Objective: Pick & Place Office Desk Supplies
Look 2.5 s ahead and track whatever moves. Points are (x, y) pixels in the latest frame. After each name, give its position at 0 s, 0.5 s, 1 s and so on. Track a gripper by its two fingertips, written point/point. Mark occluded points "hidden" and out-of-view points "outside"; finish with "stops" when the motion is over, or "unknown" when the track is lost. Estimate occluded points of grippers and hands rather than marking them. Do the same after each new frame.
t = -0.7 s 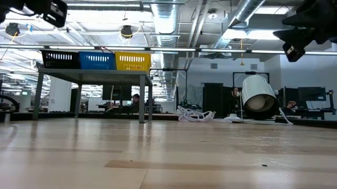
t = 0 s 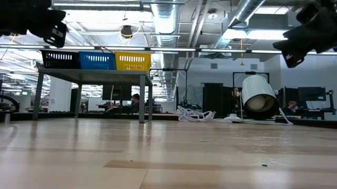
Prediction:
robot's left gripper: (64, 13)/(50, 3) (71, 26)/(60, 19) stops
robot's right gripper: (282, 37)/(274, 46) (280, 49)/(272, 57) stops

